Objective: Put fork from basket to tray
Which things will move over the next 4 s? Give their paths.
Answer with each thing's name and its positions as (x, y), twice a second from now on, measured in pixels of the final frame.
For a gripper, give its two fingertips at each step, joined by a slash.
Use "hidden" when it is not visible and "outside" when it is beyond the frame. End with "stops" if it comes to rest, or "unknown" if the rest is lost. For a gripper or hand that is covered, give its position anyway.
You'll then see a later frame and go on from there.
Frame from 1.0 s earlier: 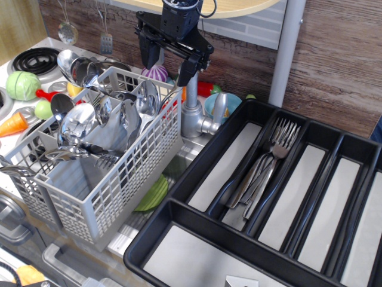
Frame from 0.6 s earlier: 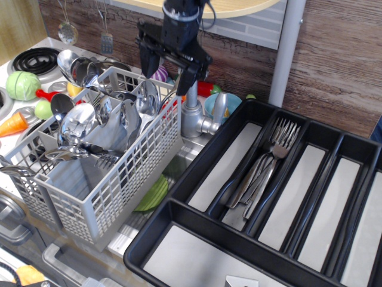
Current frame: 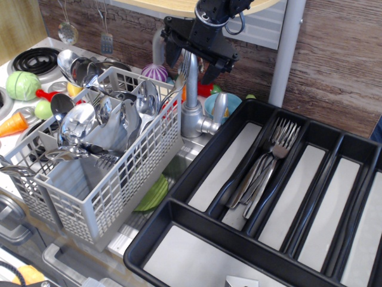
silver fork: (167, 97) (167, 97) (167, 97) (168, 96) (160, 87) (150, 41) (215, 34) (248, 104) (260, 130)
grey cutlery basket: (99, 157) (99, 157) (99, 157) (99, 157) (97, 158) (90, 167) stops
black robot gripper: (171, 66)/(205, 84) (170, 69)/(201, 84) (176, 79)/(187, 84) (186, 80)/(192, 83) (184, 66)/(190, 70) (180, 18)/(187, 21) (235, 7)/(242, 8) (272, 66)/(280, 67) (279, 92)/(288, 94)

